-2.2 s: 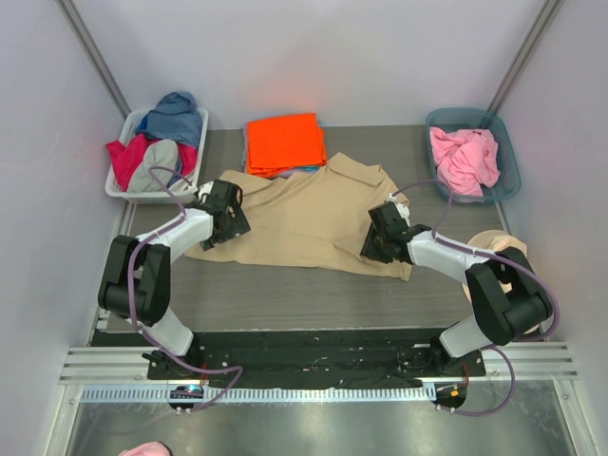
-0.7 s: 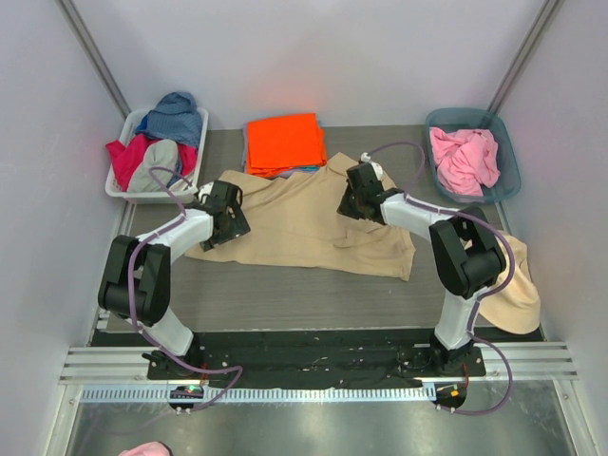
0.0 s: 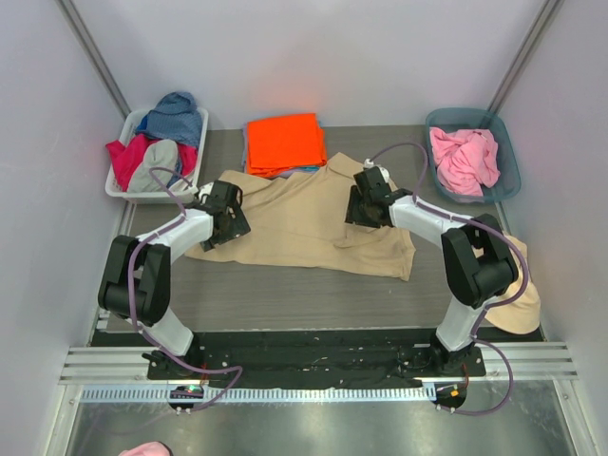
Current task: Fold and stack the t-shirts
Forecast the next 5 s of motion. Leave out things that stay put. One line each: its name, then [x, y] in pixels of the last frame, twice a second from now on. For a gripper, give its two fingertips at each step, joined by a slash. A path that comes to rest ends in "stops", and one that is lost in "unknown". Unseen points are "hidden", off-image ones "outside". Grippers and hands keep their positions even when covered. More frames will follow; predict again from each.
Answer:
tan t-shirt: [314, 220] [314, 220] [314, 220] [314, 220] [314, 220] [314, 220] [314, 220] [314, 220] [314, 222] [314, 234] [315, 244]
robot's left gripper: [214, 246]/[241, 233] [214, 246]/[241, 233] [214, 246]/[241, 233] [214, 246]/[241, 233] [214, 246]/[241, 234] [214, 246]/[241, 234] [214, 247]/[241, 234] [214, 246]/[241, 234] [222, 252]/[249, 242] [223, 268]/[251, 257] [227, 294]/[256, 283]
robot's right gripper: [348, 220]/[363, 223] [348, 233]/[361, 234] [344, 230]/[357, 231] [351, 237]/[352, 237] [350, 231]/[351, 231] [345, 220]/[345, 220] [343, 212]/[354, 212] [354, 220]/[372, 221] [357, 255]/[376, 257] [370, 272]/[389, 276] [385, 278]/[404, 282]

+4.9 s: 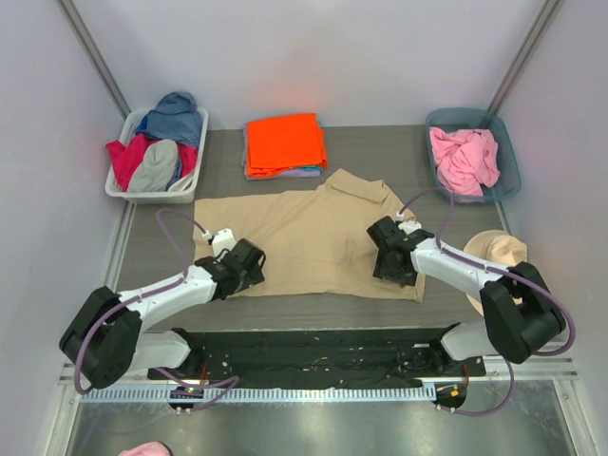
tan t-shirt: [314, 242] [315, 249] [315, 251] [316, 256] stops
robot's left gripper: [226, 287]/[254, 276] [223, 306]/[253, 296] [221, 297]/[253, 286] [215, 296]/[247, 285] [209, 294]/[241, 282] [209, 284]/[242, 272] [203, 284]/[237, 271] stops
robot's right gripper: [383, 277]/[403, 282] [387, 268]/[407, 274] [373, 270]/[392, 274] [381, 285]/[398, 291] [392, 293]/[409, 301] [376, 211]/[400, 217] [376, 180]/[392, 185] [369, 199]/[383, 205] [374, 203]/[387, 210] [380, 203]/[393, 210] [381, 201]/[393, 208]

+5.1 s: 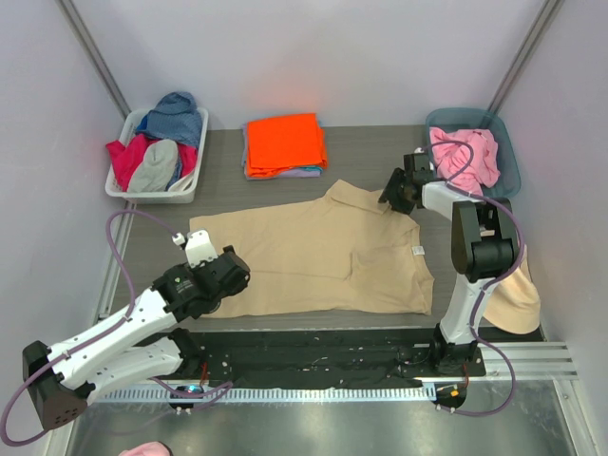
robot's left gripper: [202, 288]/[236, 275] [202, 288]/[236, 275] [202, 286]/[237, 274] [186, 248]/[214, 230] [174, 236]/[194, 218] [179, 229]/[198, 212] [184, 223]/[201, 210] [185, 228]/[200, 217] [187, 230]/[201, 218] [188, 229]/[202, 216] [195, 224]/[200, 219]

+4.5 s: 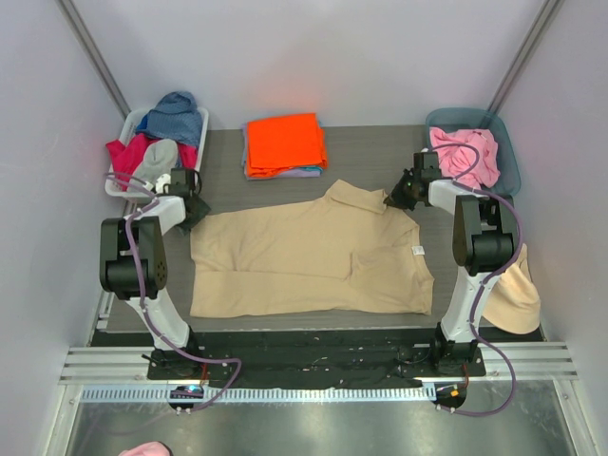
tan t-shirt: [316, 256] [316, 256] [316, 256] [317, 253] [318, 251] [319, 250] [321, 248] [324, 240] [325, 248] [325, 252] [325, 256]
robot's left gripper: [189, 229]/[201, 216] [196, 224]/[200, 219] [198, 222]/[198, 222] [196, 218]/[197, 217] [192, 212]/[192, 212] [197, 210]/[197, 210] [217, 199]/[217, 199] [215, 193]/[215, 193] [211, 210]/[211, 210] [211, 209]/[211, 209] [207, 205]/[208, 205]
robot's right gripper: [387, 202]/[387, 202] [388, 202]/[388, 202] [389, 199]/[389, 199] [398, 160]/[398, 160] [413, 174]/[413, 174] [422, 184]/[422, 184] [414, 153]/[414, 153] [415, 144]/[415, 144] [420, 178]/[420, 179] [437, 199]/[437, 199] [438, 218]/[438, 218]

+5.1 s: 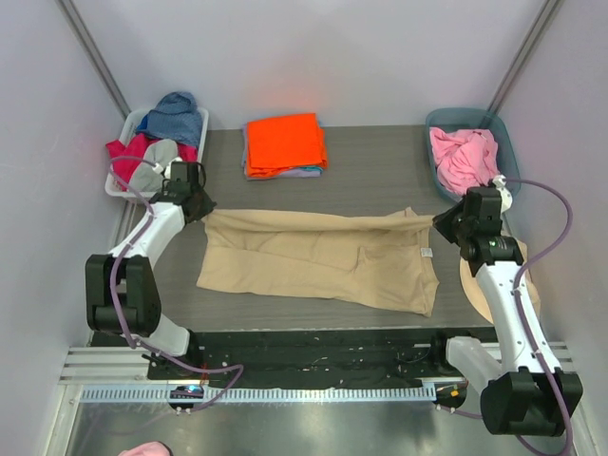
robot's left gripper: [208, 210]/[208, 210] [209, 230]/[209, 229] [211, 233]/[211, 233] [212, 251]/[214, 250] [194, 261]/[214, 242] [185, 240]/[208, 216] [202, 248]/[228, 230] [285, 191]/[312, 190] [348, 212]/[368, 223] [364, 226]/[378, 237] [373, 243]/[373, 243]
robot's right gripper: [438, 220]/[438, 220] [430, 243]/[430, 243] [425, 261]/[425, 261] [423, 274]/[423, 274] [417, 281]/[428, 294] [412, 263]/[425, 276] [384, 232]/[399, 241] [412, 208]/[428, 218] [417, 221]/[433, 232] [419, 225]/[435, 236] [420, 229]/[436, 240]

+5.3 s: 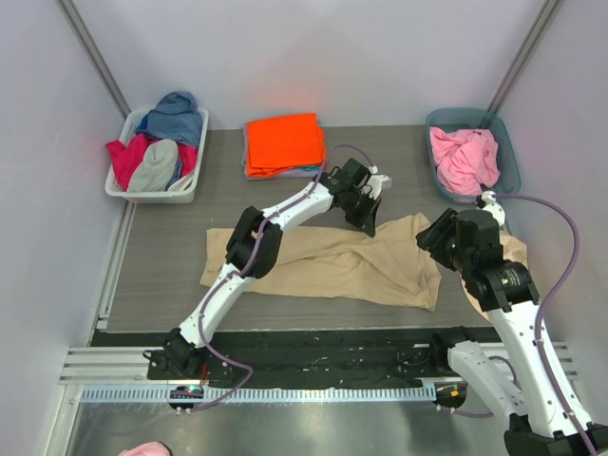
tan t-shirt: [330, 262] [316, 225] [314, 219] [314, 219] [314, 219] [314, 219] [324, 229] [333, 234] [341, 235] [349, 236] [351, 237]
robot's left gripper: [373, 235]/[373, 235] [340, 179]/[348, 176] [339, 168]/[363, 162] [264, 188]/[296, 187] [237, 223]/[270, 222] [226, 232]/[260, 232] [222, 236]/[257, 237] [259, 274]/[290, 282] [286, 284]/[307, 293] [303, 296]/[320, 304] [303, 300]/[316, 306]
robot's right gripper: [419, 235]/[435, 246] [418, 237]/[434, 248] [398, 265]/[412, 276] [340, 271]/[357, 278] [287, 274]/[303, 281] [275, 266]/[289, 275] [297, 278]/[297, 278] [353, 283]/[353, 283] [364, 287]/[364, 287] stops

